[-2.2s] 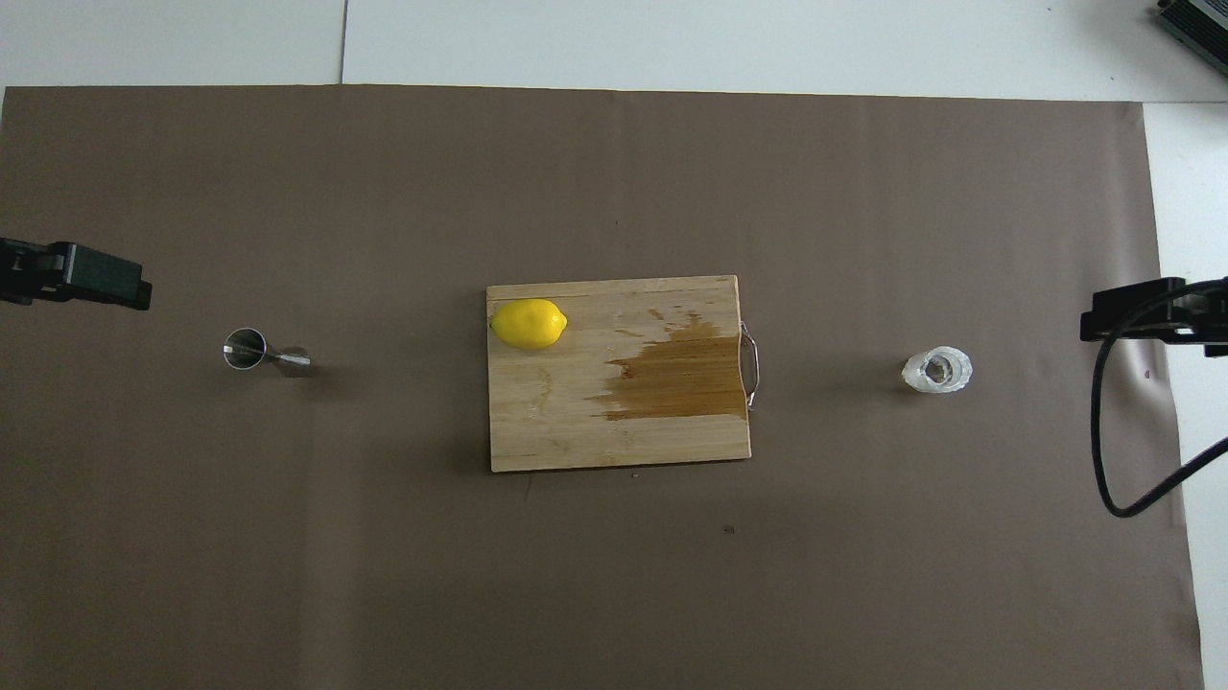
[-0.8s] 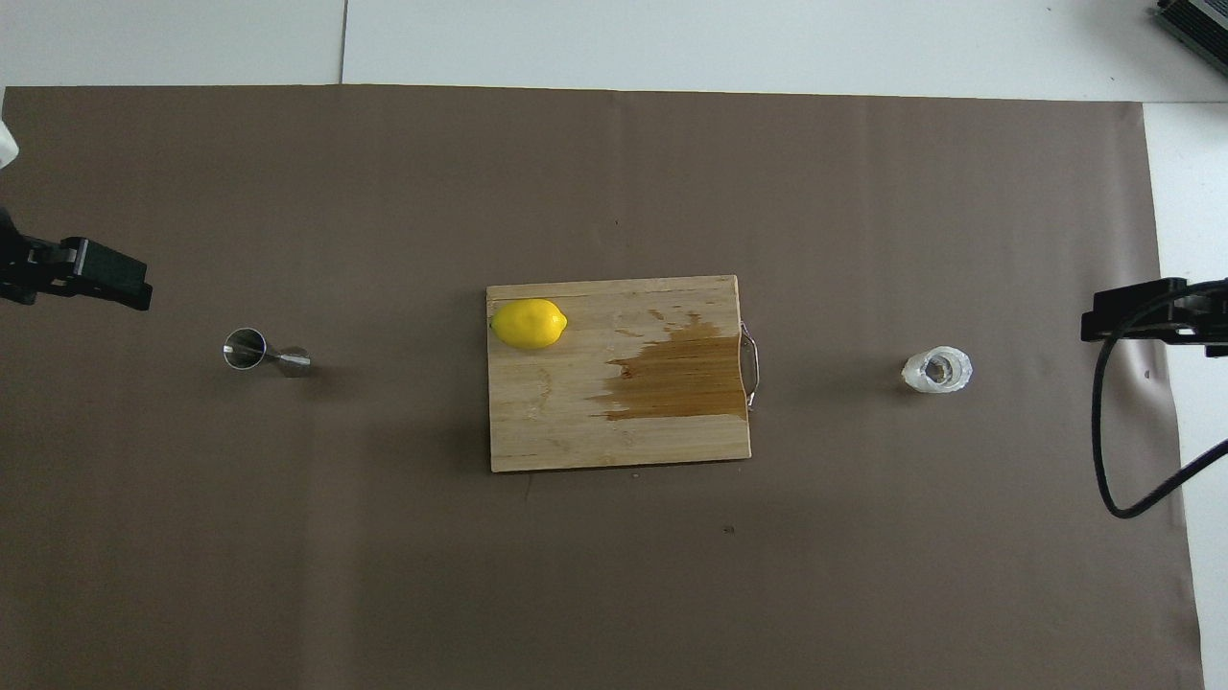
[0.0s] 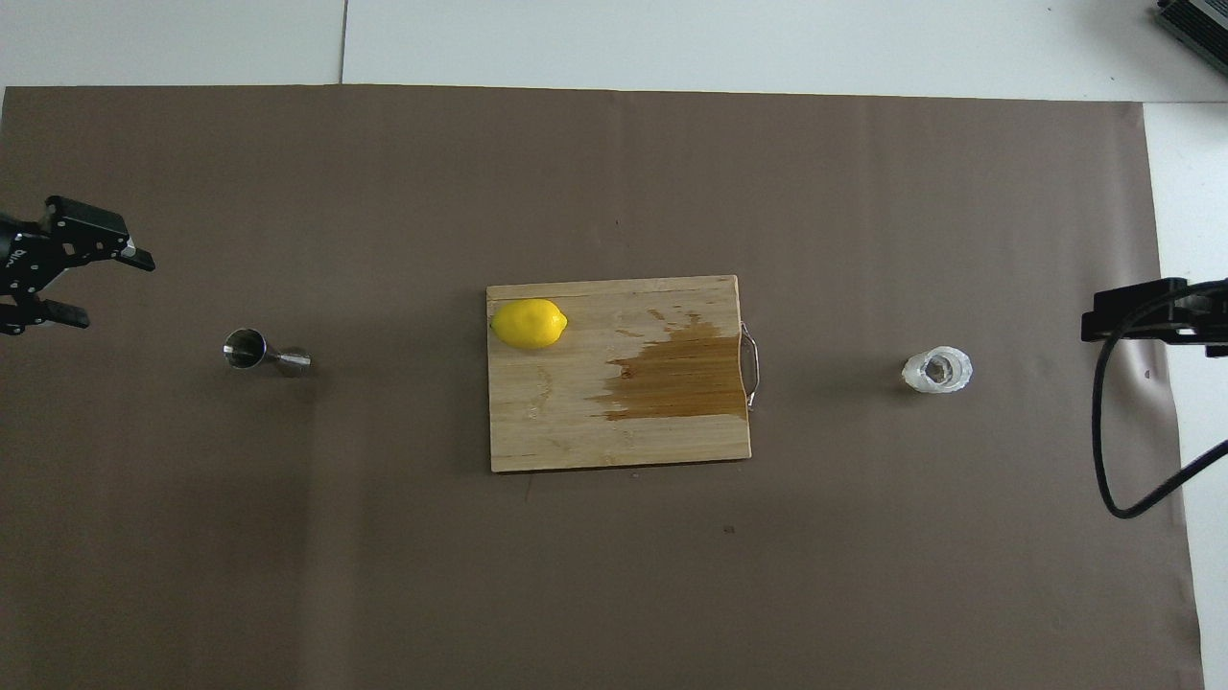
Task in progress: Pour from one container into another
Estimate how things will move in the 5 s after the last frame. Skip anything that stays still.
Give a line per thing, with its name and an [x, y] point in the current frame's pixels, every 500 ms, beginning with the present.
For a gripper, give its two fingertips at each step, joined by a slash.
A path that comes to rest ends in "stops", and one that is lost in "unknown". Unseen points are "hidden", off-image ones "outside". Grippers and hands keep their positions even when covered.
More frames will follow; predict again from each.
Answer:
metal jigger: [267, 355] [267, 355] [267, 355] [267, 355] [267, 355] [267, 355] [267, 355] [264, 347] [268, 304] [361, 267] [513, 272]
robot's left gripper: [143, 263]/[81, 316] [179, 293]/[179, 375] [163, 324]/[202, 393] [193, 332]/[238, 389] [228, 332]/[273, 383] [224, 321]/[268, 373] [221, 319]/[265, 370] [237, 326]/[262, 354] [230, 272]/[256, 305] [340, 239]/[362, 278] [497, 243]/[524, 277]

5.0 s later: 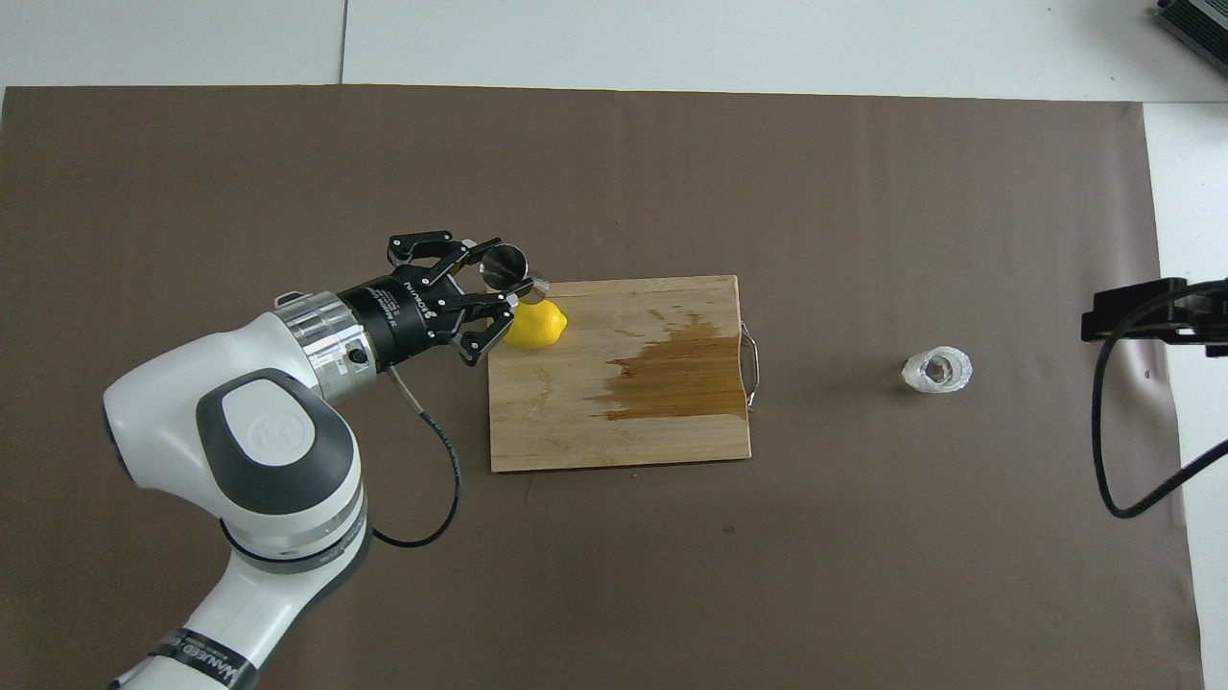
metal jigger: [512, 272] [643, 318] [703, 348] [713, 362] stops
robot's left gripper: [495, 242]/[522, 277] [637, 294]/[669, 325] [694, 319]/[723, 348] [707, 338]/[735, 368] [711, 345]/[738, 375] [685, 320]/[738, 377] [645, 249]/[709, 312] [557, 154]/[613, 226] [528, 151]/[542, 239] [442, 191]/[416, 266] [357, 209]/[293, 254]
robot's right gripper: [1209, 341]/[1092, 327] [1209, 341]/[1092, 327] [1209, 341]/[1092, 327] [1209, 341]/[1092, 327] [1209, 341]/[1092, 327] [1209, 341]/[1092, 327] [1208, 344]/[1091, 330] [1158, 327]/[1054, 344] [1124, 309]/[1054, 375] [1071, 320]/[1040, 402] [1009, 322]/[1008, 401]

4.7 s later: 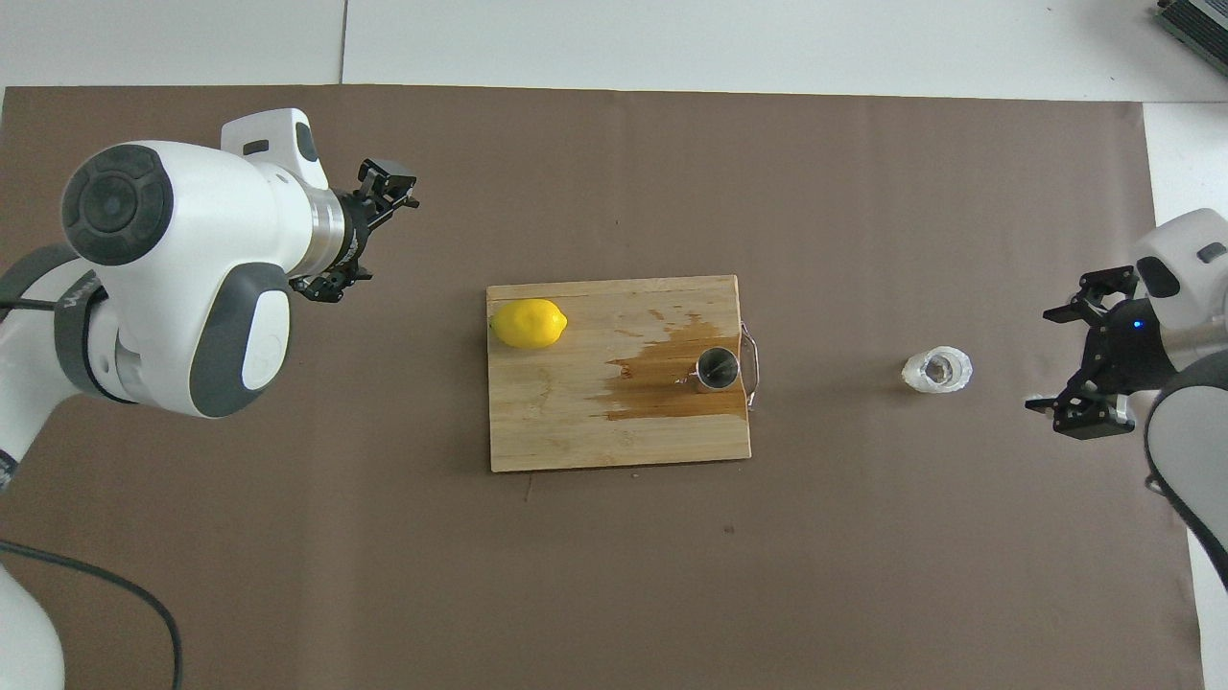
small clear glass: [936, 370] [936, 370] [936, 370] [936, 370] [936, 370] [941, 373] [920, 350] [881, 331] [830, 323] [782, 338] hidden
robot's left gripper: [406, 200]/[364, 266] [327, 223]/[251, 251] [247, 259]/[154, 270] [197, 276]/[89, 290] [199, 288]/[92, 304] [188, 304]/[81, 322] stops
robot's right gripper: [1051, 319]/[1035, 401] [992, 316]/[999, 392] [962, 327]/[974, 398] [944, 345]/[959, 412] [931, 347]/[944, 411] [929, 357]/[932, 392] [917, 331]/[918, 369] [871, 316]/[871, 355] [828, 301]/[829, 344] [783, 313]/[789, 355] [766, 318]/[776, 358]

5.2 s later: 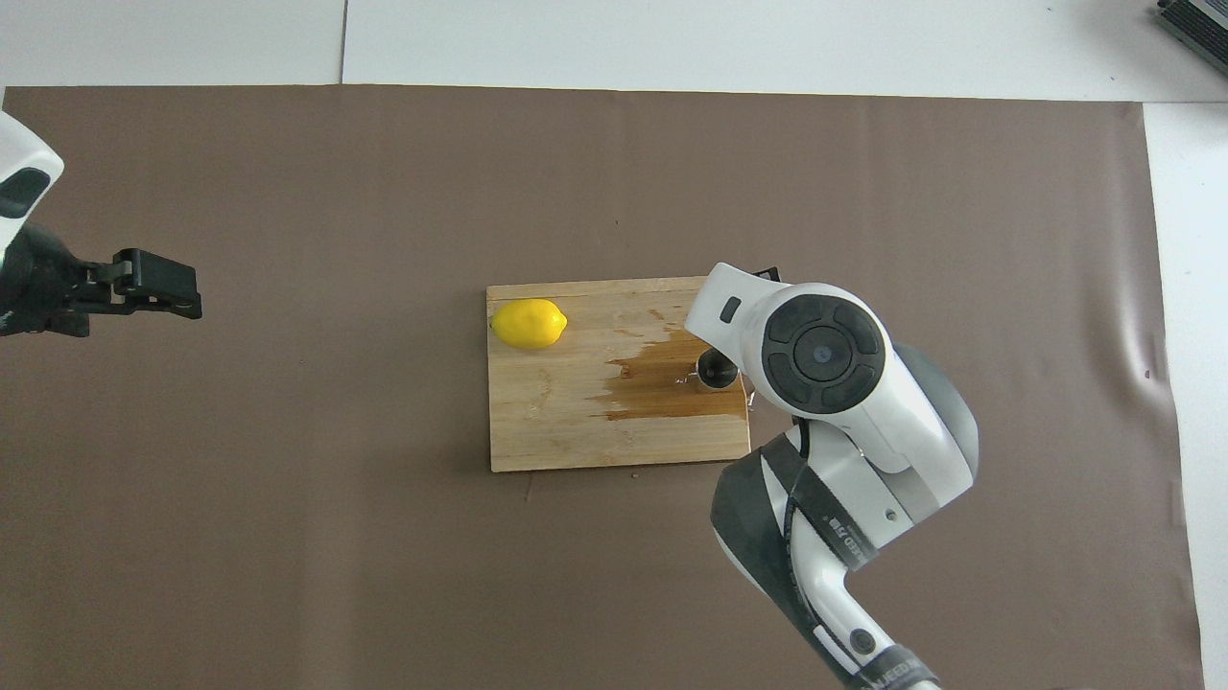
small clear glass: hidden [771, 335] [768, 342] [767, 348] [769, 349] [771, 350] [773, 351] hidden [878, 356] [937, 370] [929, 375]
robot's right gripper: [769, 314]/[781, 354] [759, 314]/[774, 352] [764, 323]/[780, 361] [756, 327]/[773, 365] [759, 328]/[776, 366] [763, 327]/[777, 366] [770, 336]/[778, 377] [821, 331]/[829, 372] [901, 340]/[909, 378] [937, 355]/[945, 391] [918, 359]/[924, 394]

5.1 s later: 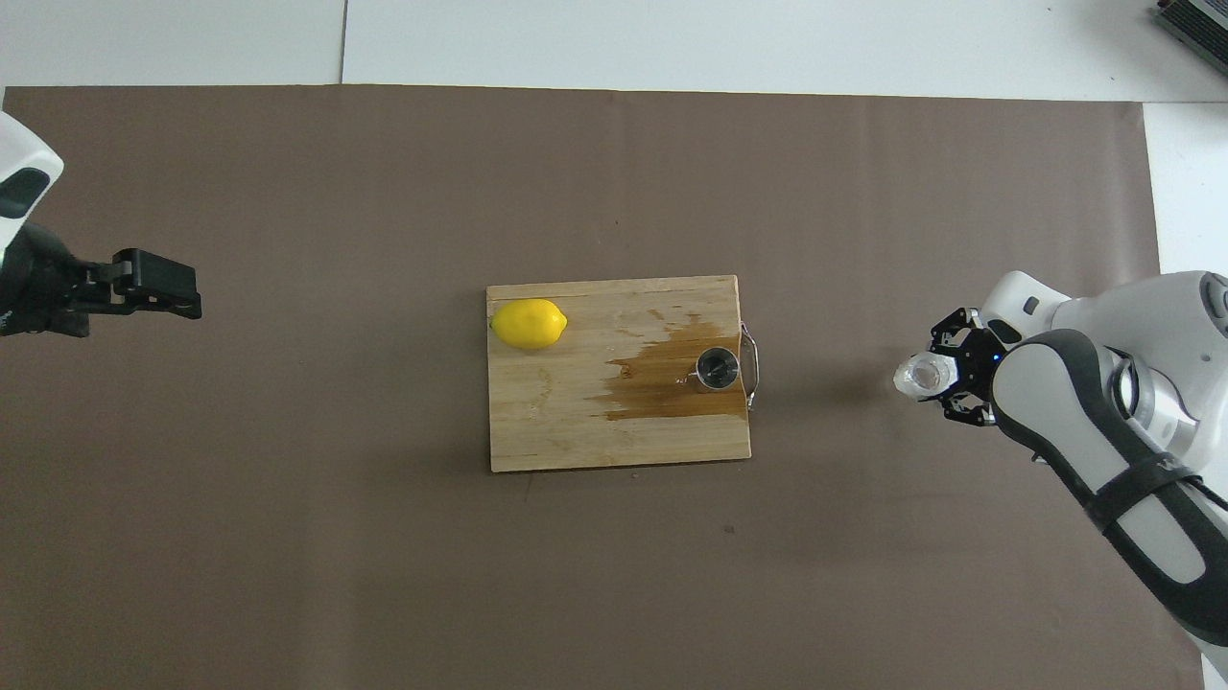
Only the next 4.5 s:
robot's right gripper: [917, 359]/[922, 394] [914, 351]/[922, 403] [927, 317]/[934, 387] [1004, 226]/[986, 309] [1037, 195]/[987, 276] [1076, 205]/[989, 249] [1111, 273]/[1006, 270] [1136, 318]/[1026, 308] [1153, 328]/[1042, 314] [1144, 331]/[1035, 319]

